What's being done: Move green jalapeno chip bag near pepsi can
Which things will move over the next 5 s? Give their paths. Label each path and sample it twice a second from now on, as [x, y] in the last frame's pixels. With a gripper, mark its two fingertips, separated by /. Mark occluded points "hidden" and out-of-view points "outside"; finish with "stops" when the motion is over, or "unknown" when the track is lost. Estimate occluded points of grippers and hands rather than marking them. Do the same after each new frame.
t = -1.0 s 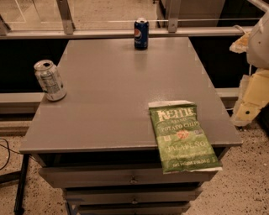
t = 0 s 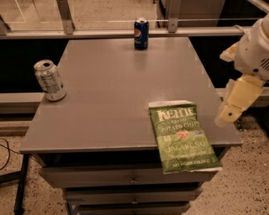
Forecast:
green jalapeno chip bag: [182, 137] [182, 137] [182, 137] [181, 139] [179, 143] [180, 138] [184, 122] [189, 100] [197, 81] [195, 80] [194, 72]
robot gripper: [220, 123]/[221, 57] [198, 128]/[205, 72] [183, 136]/[195, 86] [180, 137]/[190, 96] [177, 129]/[184, 104] [178, 119]/[181, 109] [184, 100]/[185, 95] [191, 78]/[193, 74] [199, 60]/[200, 56] [197, 58]/[198, 54] [197, 51]/[198, 48]

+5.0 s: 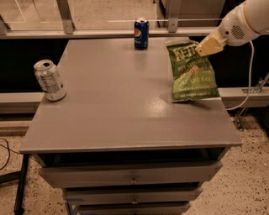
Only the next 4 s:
green jalapeno chip bag: [194, 72] [193, 56] [187, 48] [176, 45] [163, 45] [161, 46] [160, 48] [160, 50] [160, 53]
robot gripper: [197, 51]/[198, 48] [199, 38]/[200, 34] [195, 31]/[196, 28] [186, 29]/[187, 26] [173, 29]/[174, 26] [170, 30]/[171, 26] [168, 30]/[169, 26] [166, 30]/[168, 25] [164, 31]/[167, 25]

